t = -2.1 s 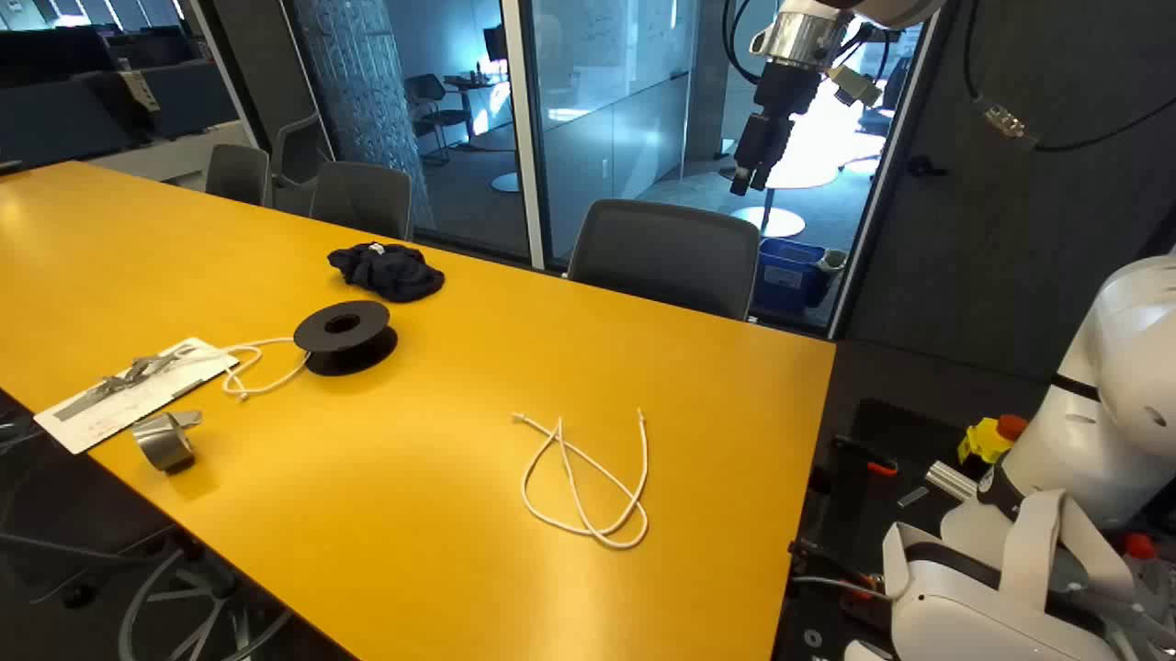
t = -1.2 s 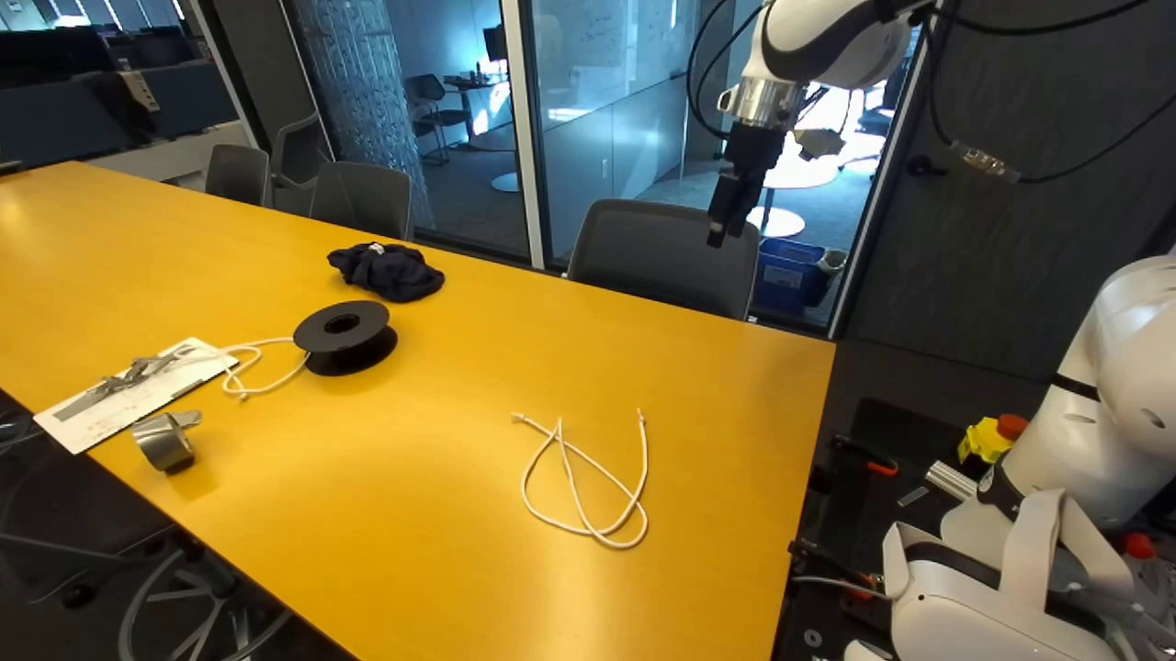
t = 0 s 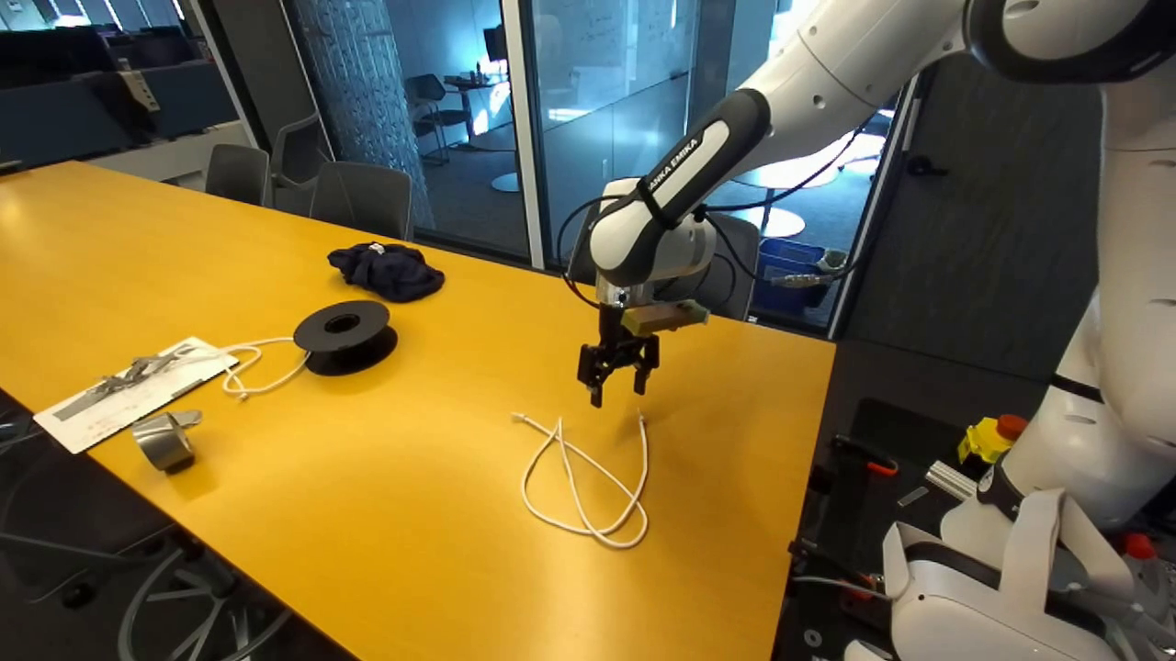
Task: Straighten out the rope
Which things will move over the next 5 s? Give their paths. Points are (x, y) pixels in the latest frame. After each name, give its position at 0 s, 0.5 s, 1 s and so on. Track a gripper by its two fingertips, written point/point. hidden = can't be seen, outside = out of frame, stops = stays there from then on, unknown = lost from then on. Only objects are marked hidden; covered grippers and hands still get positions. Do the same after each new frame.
white rope: (584, 483) (584, 483) (584, 483) (584, 483) (583, 484) (578, 487) (570, 492) (566, 497) (562, 507) (559, 518) (559, 519)
gripper: (638, 393)/(599, 406) (618, 434)/(578, 451) (608, 427)/(571, 449) (604, 410)/(571, 436) (601, 407)/(567, 431) (583, 429)/(549, 458) (563, 440)/(530, 475) (551, 442)/(520, 480) (542, 476)/(510, 520) (539, 488)/(508, 534) (555, 456)/(527, 499)

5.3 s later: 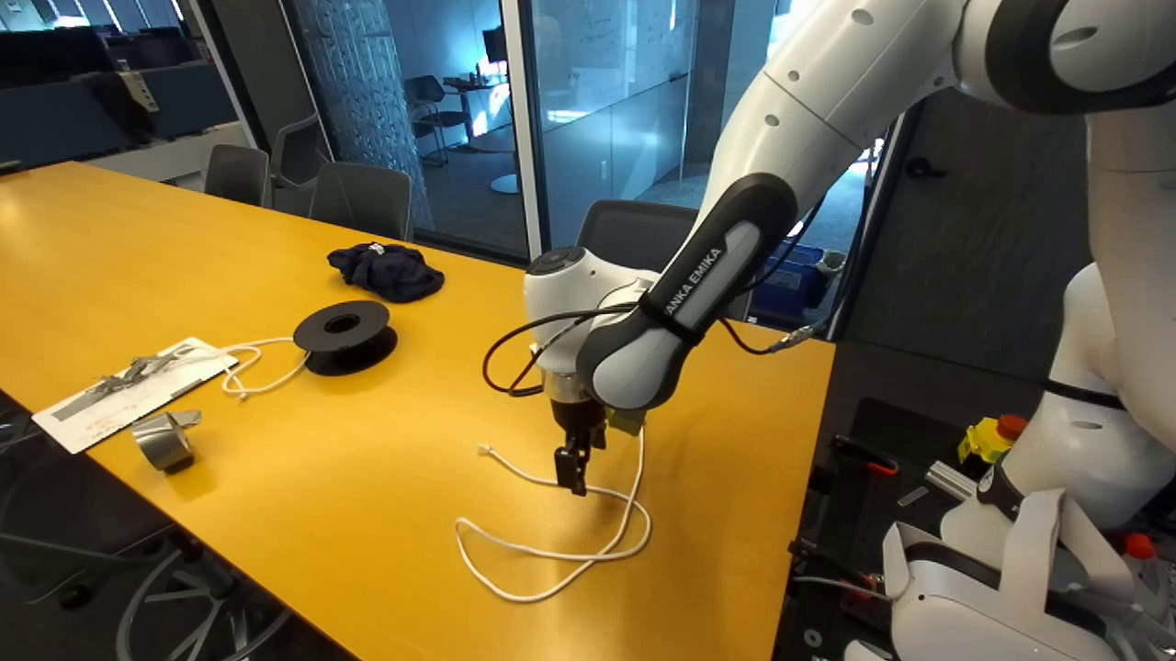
gripper: (597, 448)/(579, 492) (639, 437)/(626, 477) (655, 441)/(640, 479) (661, 448)/(644, 486) (646, 443)/(613, 470) (651, 411)/(613, 433) (663, 425)/(620, 444) (662, 435)/(615, 447) (664, 440)/(616, 451) (651, 445)/(618, 453) (632, 447)/(628, 448)

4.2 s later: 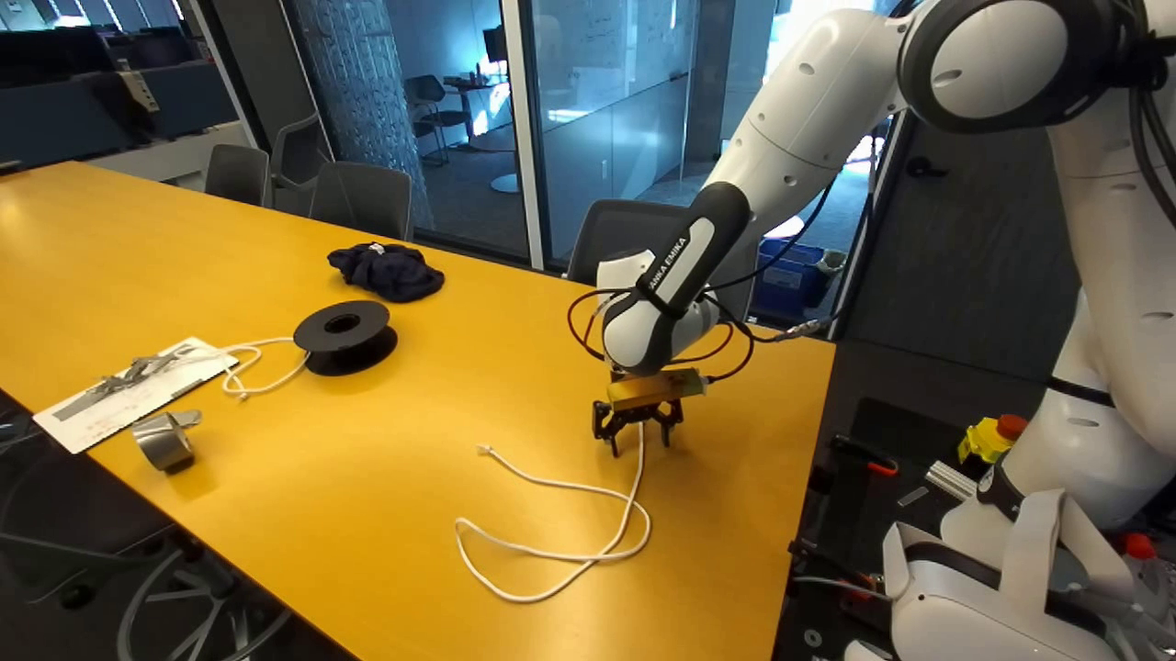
white rope: (559, 520) (558, 520) (557, 520) (553, 517) (542, 510) (526, 487) (509, 457) (493, 430) stops
gripper: (664, 444)/(617, 454) (643, 445)/(621, 450) (631, 447)/(629, 447) (590, 430)/(588, 431) (513, 410)/(511, 410) (444, 399)/(442, 400) (390, 316)/(388, 316) (384, 230)/(382, 229) (423, 266)/(421, 266) (409, 268)/(407, 268) (375, 259)/(373, 258)

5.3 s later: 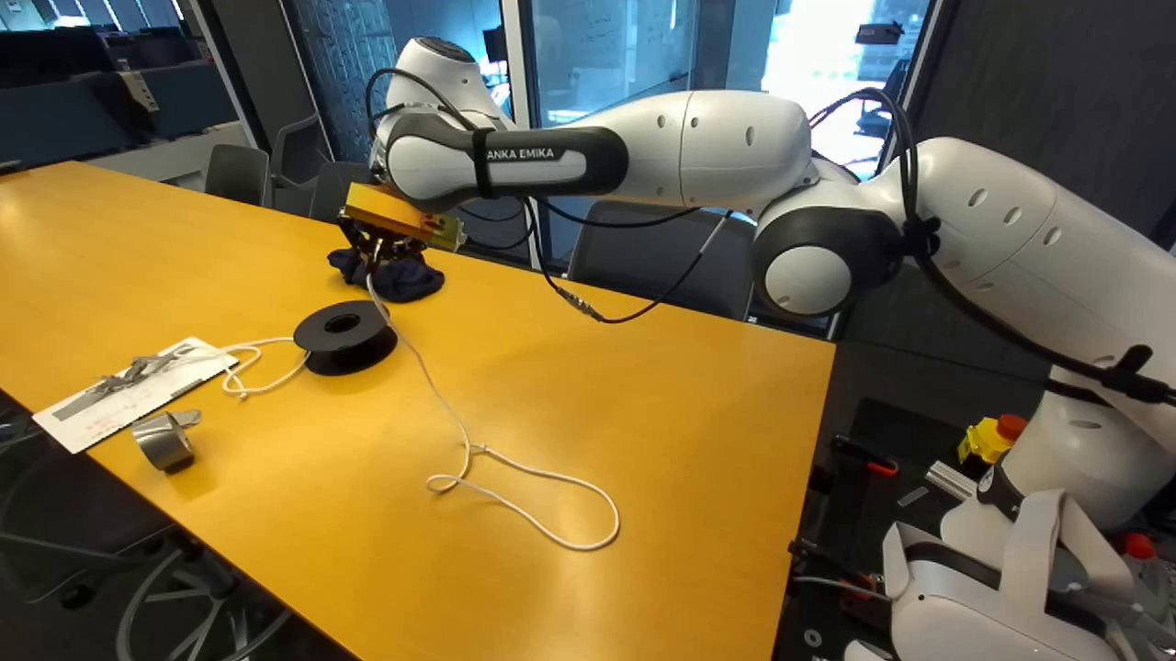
white rope: (491, 437) (496, 455) (494, 462) (488, 463) (483, 465) stops
gripper: (373, 271)/(371, 270) (391, 302)/(383, 300) (421, 315)/(380, 312) (434, 354)/(380, 361) (438, 393)/(396, 415) (441, 448)/(419, 483) (439, 459)/(429, 496) (442, 461)/(435, 497) (442, 469)/(437, 493) (421, 460)/(420, 462) (421, 455)/(420, 458)

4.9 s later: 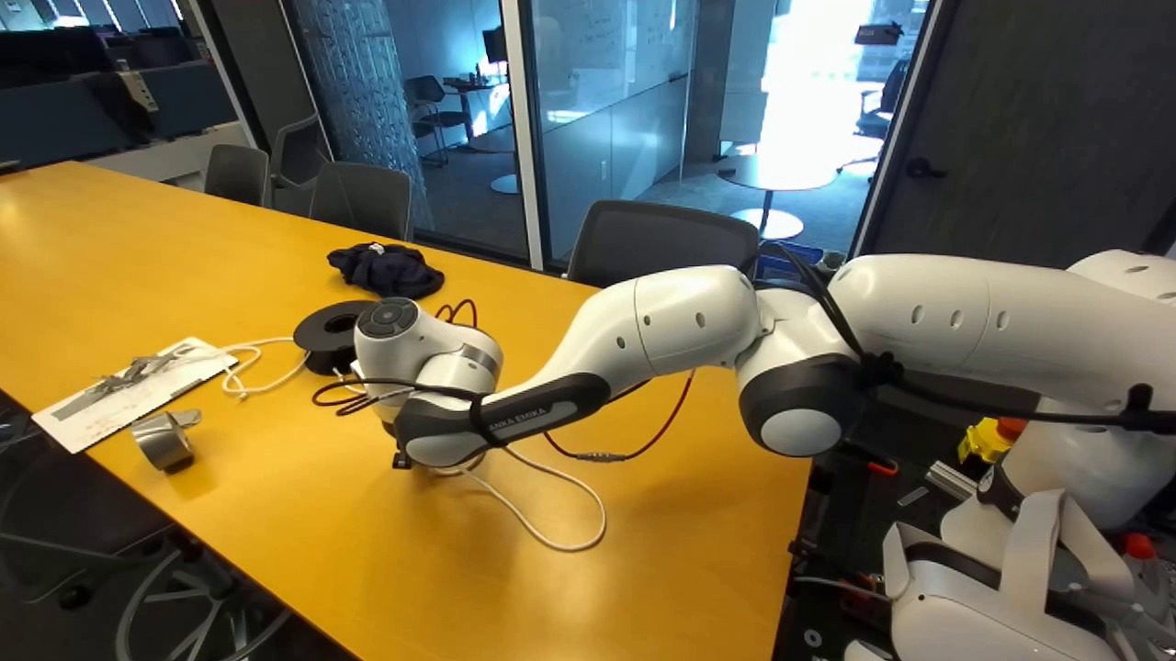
white rope: (476, 461) (481, 462) (481, 463) (481, 463) (481, 463) (481, 463) (479, 461) (473, 456) (462, 449) (455, 445) (450, 442)
gripper: (417, 454)/(416, 457) (441, 452)/(439, 465) (447, 425)/(442, 459) (452, 422)/(447, 457) (456, 436)/(450, 469) (462, 452)/(456, 484) (462, 470)/(460, 485) (441, 469)/(441, 471) (414, 450)/(414, 452) (397, 433)/(396, 436) (400, 424)/(397, 439)

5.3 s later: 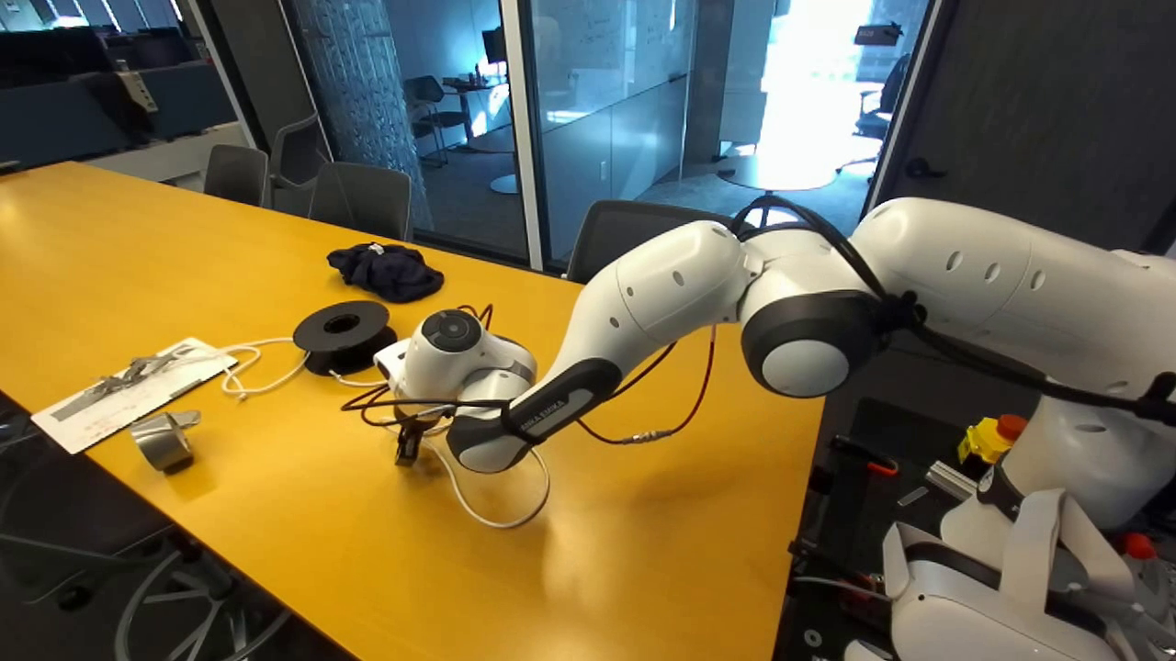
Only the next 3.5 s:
gripper: (407, 426)/(402, 458) (432, 436)/(426, 482) (471, 412)/(467, 456) (560, 340)/(554, 379) (646, 284)/(634, 316) (724, 237)/(717, 260) (771, 216)/(773, 237) (775, 221)/(779, 242)

